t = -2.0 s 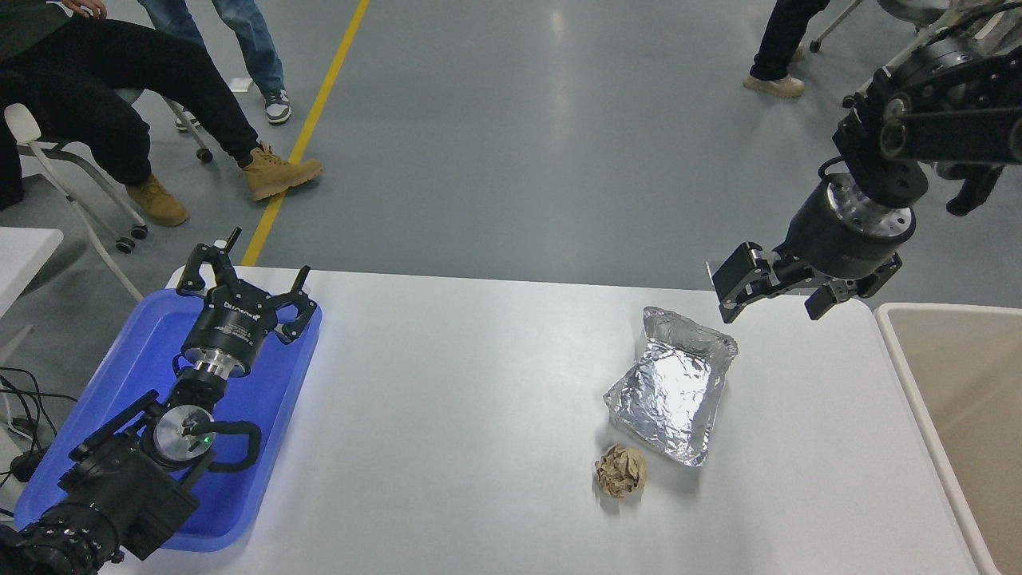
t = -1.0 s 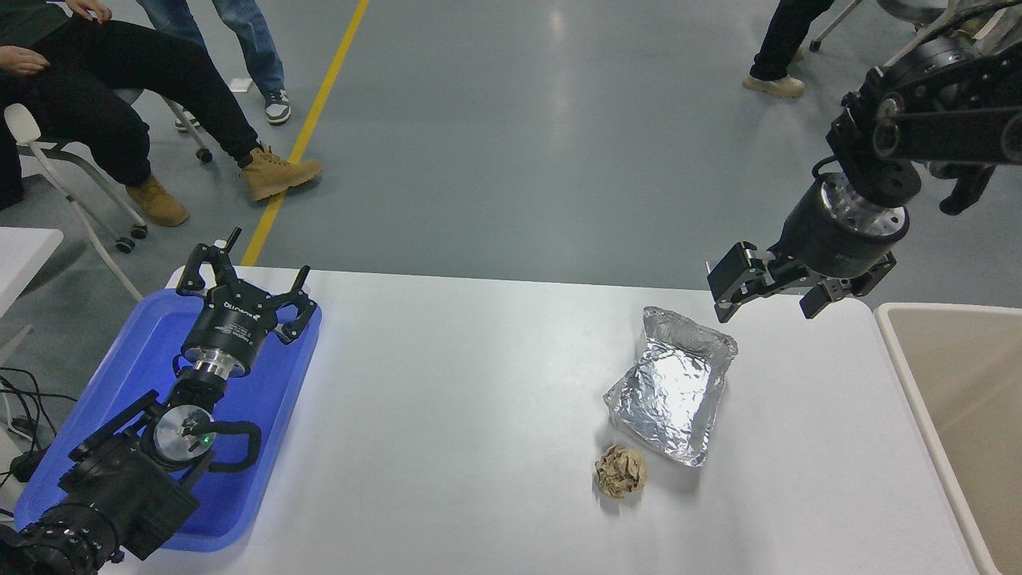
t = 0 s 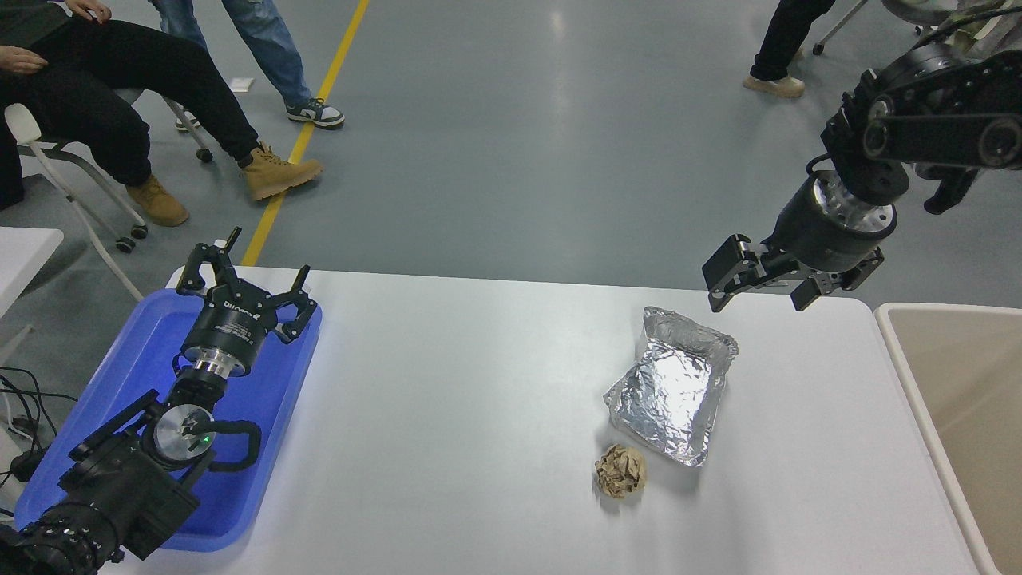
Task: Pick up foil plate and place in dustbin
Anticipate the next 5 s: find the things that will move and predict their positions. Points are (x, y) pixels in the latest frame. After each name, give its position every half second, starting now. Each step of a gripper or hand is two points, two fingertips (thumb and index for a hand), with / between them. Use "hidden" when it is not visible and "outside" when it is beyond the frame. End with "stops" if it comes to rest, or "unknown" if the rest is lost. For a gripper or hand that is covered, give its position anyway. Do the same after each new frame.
aluminium foil plate: (672, 387) (672, 387) (672, 387) (672, 387) (672, 387) (672, 387) (680, 389) (689, 393) (696, 377) (710, 325) (772, 220)
bystander's hand: (35, 53)/(46, 62) (8, 58)/(15, 66) outside outside (38, 35)/(32, 48) (83, 30)/(88, 47) (208, 45)/(207, 63) (332, 21)/(323, 32) outside (629, 6)/(618, 14) outside
robot's right gripper: (719, 302)/(796, 301) (730, 287)/(807, 289) (742, 301)/(814, 312) (742, 324)/(805, 352) (733, 358)/(789, 389) (714, 381)/(764, 405) (717, 406)/(746, 419) (730, 422)/(730, 422) (726, 410)/(726, 410) (751, 340)/(751, 340) (822, 242)/(822, 242)

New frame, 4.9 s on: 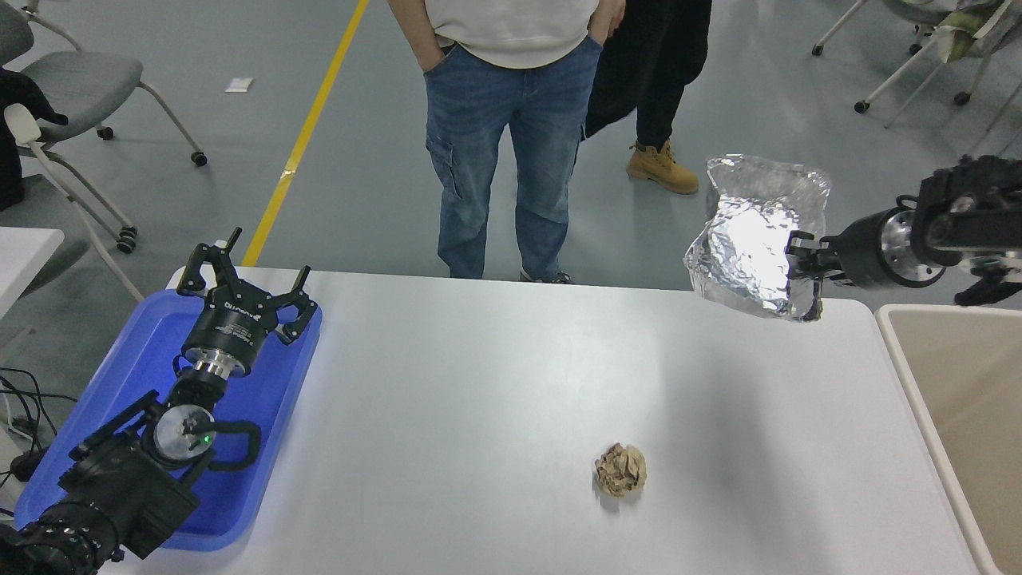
aluminium foil plate: (759, 236) (814, 167) (917, 192) (1002, 232) (1020, 315) (1018, 396) (1000, 454) (977, 487) hidden hidden hidden
bystander's hand: outside (680, 24)/(669, 37) (770, 77)/(756, 91) (842, 101)/(825, 116) (878, 86)/(861, 100) (886, 61)/(870, 76) (880, 36)/(869, 55) (918, 31)/(913, 55) (945, 28)/(948, 48) (963, 36)/(976, 57) (969, 34)/(985, 58)
robot's right gripper: (802, 265)/(802, 265) (859, 203)/(859, 203) (947, 210)/(947, 210) outside outside outside outside outside outside (874, 166)/(934, 198) (779, 184)/(843, 202)

